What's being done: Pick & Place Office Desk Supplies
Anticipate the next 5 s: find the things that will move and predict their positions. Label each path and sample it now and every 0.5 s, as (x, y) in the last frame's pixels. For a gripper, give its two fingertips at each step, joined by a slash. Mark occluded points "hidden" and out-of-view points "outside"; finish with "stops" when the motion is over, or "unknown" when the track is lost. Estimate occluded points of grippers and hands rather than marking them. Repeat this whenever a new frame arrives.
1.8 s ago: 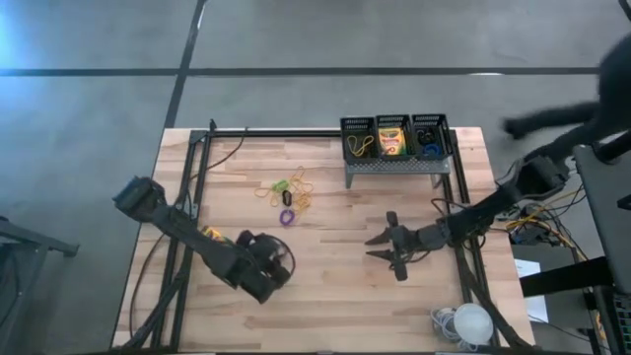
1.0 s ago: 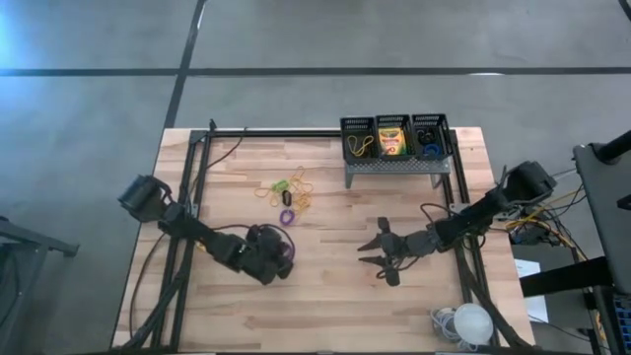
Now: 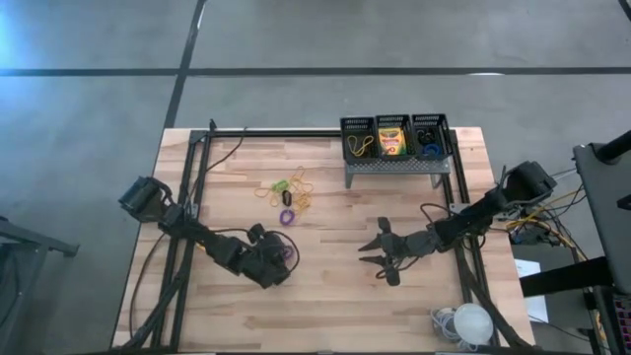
purple hair tie: (287, 251) (295, 251) (306, 252) (336, 270) (342, 277) (352, 269) (362, 261) hidden hidden hidden hidden
robot's left gripper: (285, 245)/(289, 252) (283, 242)/(284, 245) (306, 246)/(306, 246) (338, 264)/(338, 264) (344, 270)/(344, 270) (345, 269)/(346, 271) (340, 261)/(344, 271) (332, 266)/(336, 277) stops
robot's right gripper: (359, 259)/(358, 252) (359, 258)/(358, 252) (359, 259)/(358, 252) (355, 275)/(353, 265) (349, 281)/(346, 273) (348, 275)/(348, 275) (361, 280)/(361, 280) (405, 186)/(405, 185) (443, 131)/(443, 130) (436, 132)/(437, 131) (433, 140)/(439, 134)

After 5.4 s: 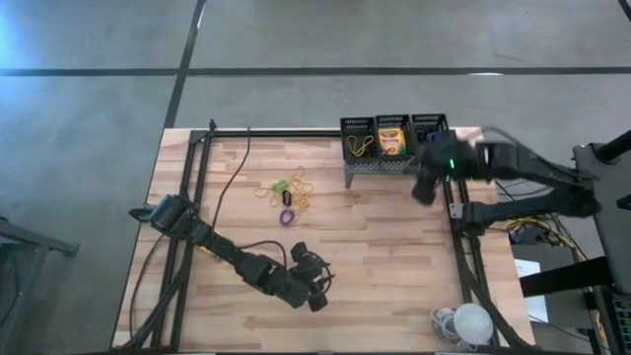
yellow rubber band: (267, 195) (267, 195) hidden hidden hidden hidden hidden hidden hidden hidden (358, 139)
robot's left gripper: (330, 265)/(334, 276) (296, 242)/(303, 251) (266, 220)/(274, 226) (263, 194)/(272, 197) (266, 191)/(273, 194) (273, 195)/(273, 195) (287, 198)/(287, 198) (320, 218)/(320, 218) (345, 249)/(345, 249) (359, 196)/(359, 196) (357, 125)/(357, 125)
robot's right gripper: (408, 169)/(410, 164) (383, 268)/(381, 263) (369, 281)/(368, 277) (362, 287)/(361, 283) (361, 287)/(360, 284) (362, 287)/(361, 283) (362, 286)/(361, 283) (359, 278)/(358, 271) (363, 266)/(363, 256) (370, 275)/(369, 265) (373, 275)/(373, 267)

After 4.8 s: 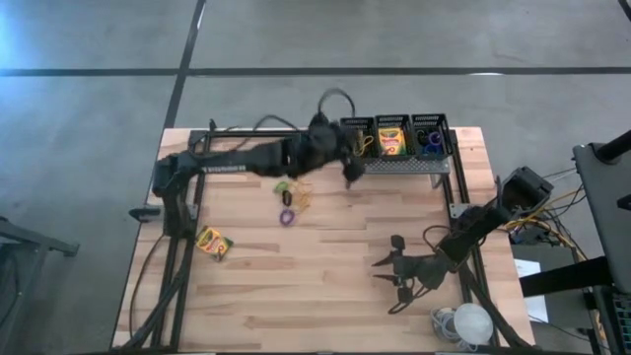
yellow crayon box: (214, 243) (214, 243) (214, 243) (214, 243) (214, 243) (214, 243) hidden hidden (275, 258) hidden hidden
robot's left gripper: (358, 137)/(358, 137) (354, 128)/(355, 129) (353, 131)/(361, 140) (315, 181)/(320, 191) (237, 243)/(243, 248) (213, 262)/(213, 262) (215, 242)/(215, 242) (292, 264)/(292, 264) (270, 252)/(270, 252) (304, 251)/(304, 251) (309, 250)/(309, 250)

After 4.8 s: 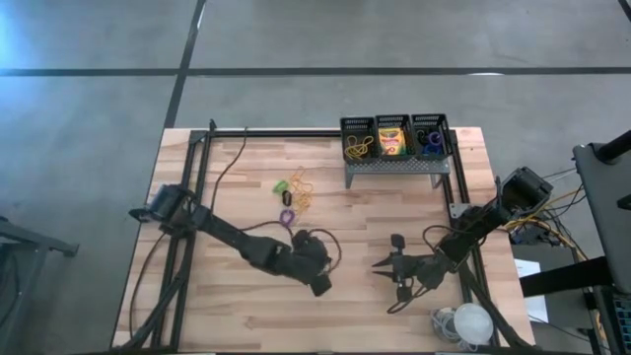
yellow crayon box: hidden (309, 252) (312, 249) (322, 243) (330, 245) (336, 255) (342, 259) (345, 261) stops
robot's left gripper: (332, 259)/(332, 259) (289, 258)/(289, 258) (302, 254)/(302, 254) (318, 248)/(318, 248) (324, 254)/(324, 254) (330, 263)/(330, 263) (330, 266)/(330, 266) (332, 272)/(332, 272) (338, 282)/(338, 282) (338, 277)/(338, 277) (338, 275)/(338, 275)
robot's right gripper: (372, 272)/(372, 267) (370, 268)/(370, 263) (353, 260)/(354, 247) (341, 263)/(343, 249) (346, 263)/(347, 251) (352, 276)/(351, 264) (355, 287)/(352, 274) (356, 272)/(357, 259) (354, 254)/(355, 241) (353, 260)/(352, 248) (354, 265)/(352, 254)

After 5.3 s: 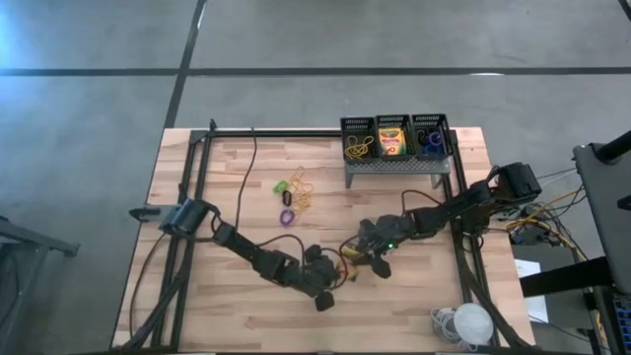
yellow crayon box: (350, 261) (365, 245) (395, 177) (396, 134) (394, 140) stops
robot's left gripper: (338, 273)/(338, 273) (334, 271)/(334, 271) (334, 269)/(334, 269) (333, 268)/(333, 268) (333, 268)/(333, 268) (333, 268)/(333, 268) (333, 268)/(333, 268) (333, 268)/(333, 268) (333, 268)/(333, 268) (333, 268)/(333, 268) (308, 245)/(308, 245)
robot's right gripper: (352, 265)/(350, 257) (361, 259)/(360, 258) (396, 173)/(396, 172) (399, 130)/(399, 129) (396, 140)/(396, 139) (392, 140)/(392, 138) (395, 135)/(396, 126) (393, 139)/(393, 130) (390, 135)/(391, 123) (387, 132)/(389, 120) (380, 229)/(377, 216)

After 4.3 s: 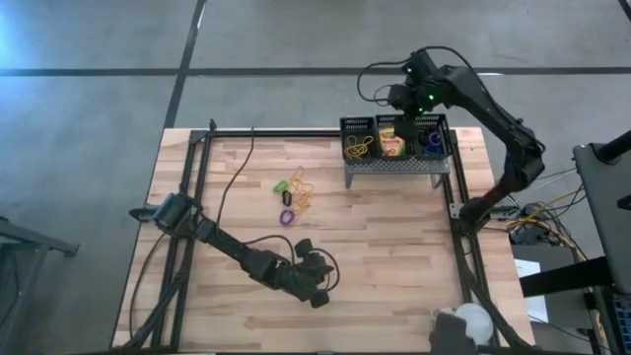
purple hair tie: (287, 217) hidden hidden hidden hidden hidden (333, 258) (348, 270) (351, 270) (361, 259) (372, 243)
robot's left gripper: (333, 268)/(333, 268) (321, 259)/(321, 259) (296, 232)/(296, 232) (285, 214)/(293, 221) (288, 217)/(292, 220) (295, 223)/(296, 225) (336, 266)/(336, 268) (348, 275)/(348, 277) (349, 270)/(349, 271) (338, 261)/(340, 271) (333, 257)/(337, 268)
robot's right gripper: (391, 125)/(394, 113) (380, 188)/(378, 175) (375, 268)/(372, 257) (363, 282)/(361, 273) (362, 282)/(360, 274) (363, 281)/(361, 275) (357, 274)/(355, 266) (355, 275)/(352, 264) (351, 274)/(350, 270) (359, 266)/(359, 266) (390, 212)/(391, 211)

